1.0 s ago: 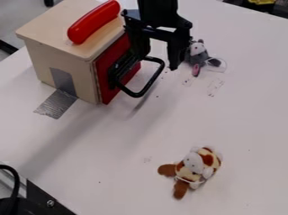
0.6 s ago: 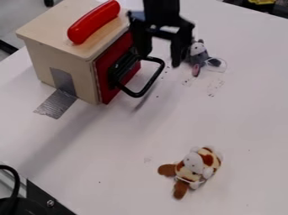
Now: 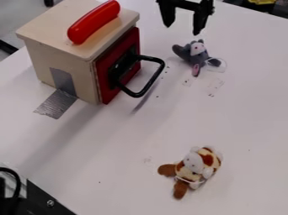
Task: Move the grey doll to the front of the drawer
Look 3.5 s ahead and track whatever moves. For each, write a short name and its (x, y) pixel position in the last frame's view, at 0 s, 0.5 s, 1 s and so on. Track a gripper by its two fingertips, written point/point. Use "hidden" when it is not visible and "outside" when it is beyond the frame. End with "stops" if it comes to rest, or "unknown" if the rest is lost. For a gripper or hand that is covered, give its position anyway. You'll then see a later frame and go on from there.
grey plush doll: (196, 56) (195, 56) (191, 57) (188, 58) (178, 49) (134, 80) (95, 128) (87, 152)
black robot gripper: (168, 26)/(196, 35) (175, 45)/(200, 53) (179, 56)/(200, 63) (178, 59)/(193, 65) (166, 50)/(182, 57) (121, 79)/(138, 90) (77, 123)/(98, 138) (61, 139)/(92, 159)

